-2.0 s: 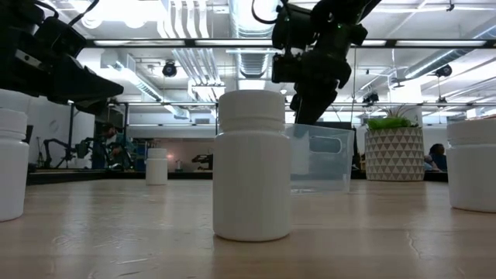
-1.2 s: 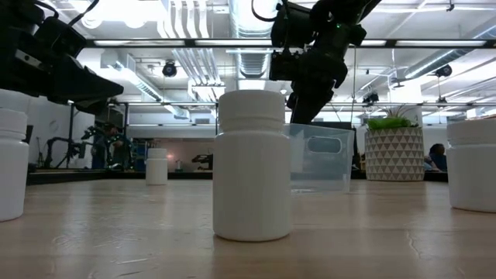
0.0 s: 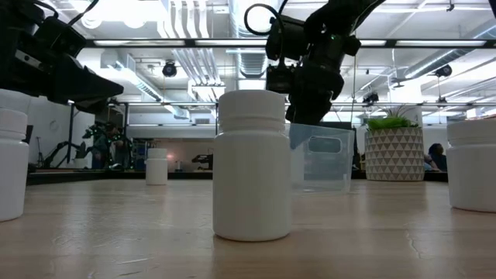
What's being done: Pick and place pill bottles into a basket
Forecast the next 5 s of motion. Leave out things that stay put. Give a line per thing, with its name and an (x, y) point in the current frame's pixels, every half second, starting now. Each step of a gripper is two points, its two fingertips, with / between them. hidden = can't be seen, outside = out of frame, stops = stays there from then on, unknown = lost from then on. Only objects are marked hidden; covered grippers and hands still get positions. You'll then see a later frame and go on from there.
robot's right gripper: (293, 147)/(291, 151) (293, 144)/(290, 150) (291, 122)/(288, 130) (322, 110)/(316, 121) (329, 96)/(316, 109) (336, 75)/(321, 90) (351, 49)/(334, 66) (375, 58)/(353, 73) (398, 64)/(368, 80) (419, 51)/(381, 71) (416, 23)/(377, 50)

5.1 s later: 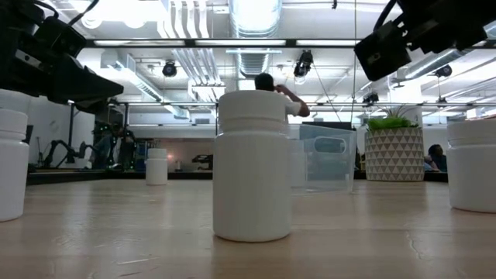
robot's right gripper: (429, 17)/(385, 44) (452, 54)/(403, 75) (453, 54)/(409, 73) (466, 66)/(421, 85) (466, 67)/(420, 85) (426, 73)/(395, 90) (427, 74)/(389, 96) (433, 87)/(392, 108) (443, 84)/(398, 105) stops

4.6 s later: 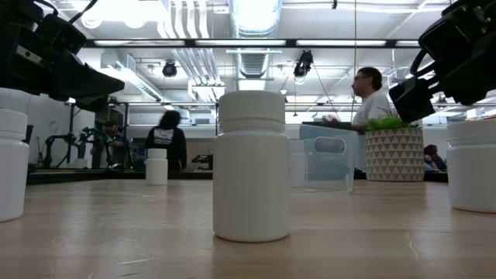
white pill bottle: (480, 166) (480, 166) (480, 166) (480, 166) (480, 166) (477, 166) (469, 166) (464, 166) (469, 166) stops
robot's right gripper: (442, 85)/(398, 105) (442, 85)/(398, 107) (448, 100)/(404, 120) (482, 103)/(420, 123) outside/(429, 128) outside/(425, 141) outside/(422, 182) outside/(425, 167) (494, 125)/(431, 146) outside/(435, 154) (492, 150)/(442, 158)

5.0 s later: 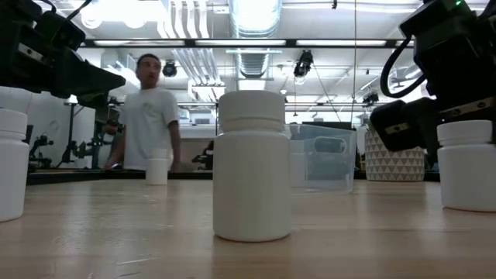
white pill bottle: (470, 166) (458, 148) (447, 139) (443, 162) (437, 166) stops
robot's right gripper: (492, 150)/(442, 158) (483, 151)/(439, 157) (463, 120)/(424, 127) (457, 150)/(421, 154) (463, 152)/(406, 163) (465, 109)/(402, 128) (465, 51)/(409, 78) (434, 72)/(394, 91) (435, 81)/(396, 99) (422, 65)/(389, 85) (416, 82)/(385, 97)

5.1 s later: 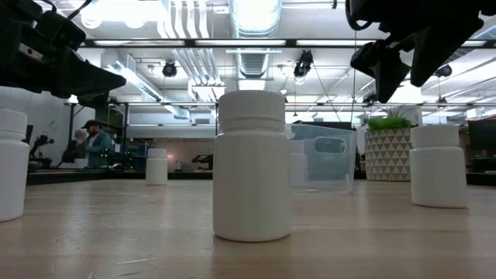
white pill bottle: (437, 166) (437, 166) (437, 166) (437, 166) (437, 166) (437, 166) (437, 166) (437, 166) (437, 166) (432, 155) (424, 138)
robot's right gripper: (415, 87)/(385, 101) (443, 99)/(406, 114) (460, 100)/(418, 115) (458, 95)/(414, 114) (459, 98)/(409, 119) (455, 110)/(407, 127) (458, 124)/(409, 139) (456, 131)/(409, 143) (462, 162)/(415, 168) (458, 158)/(415, 164) (454, 158)/(418, 163)

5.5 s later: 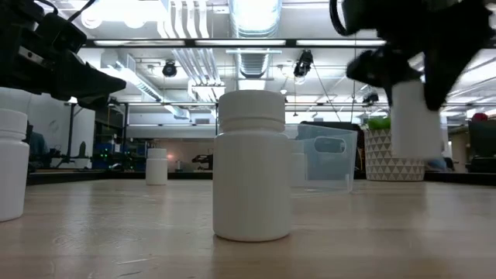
white pill bottle: (292, 163) (292, 163) (292, 163) (292, 163) (292, 163) (292, 163) (292, 163) (293, 163) (297, 163) (301, 163) (303, 163)
white pill bottle: (415, 120) (337, 75) (322, 91) (321, 113) (320, 134) (321, 143) (322, 150) (325, 157) (329, 162) (331, 162) (333, 162)
clear plastic basket: (291, 158) (291, 158) (291, 158) (291, 158) (291, 158) (291, 158) (291, 158) (292, 158) (296, 158) (300, 158) (302, 158)
robot's right gripper: (428, 113)/(403, 120) (346, 68)/(334, 76) (329, 86)/(320, 92) (327, 113)/(317, 118) (326, 128)/(316, 133) (323, 135)/(314, 139) (333, 146)/(324, 150) (329, 149)/(320, 152) (333, 156)/(322, 160) (335, 155)/(322, 160) (336, 147)/(323, 153)

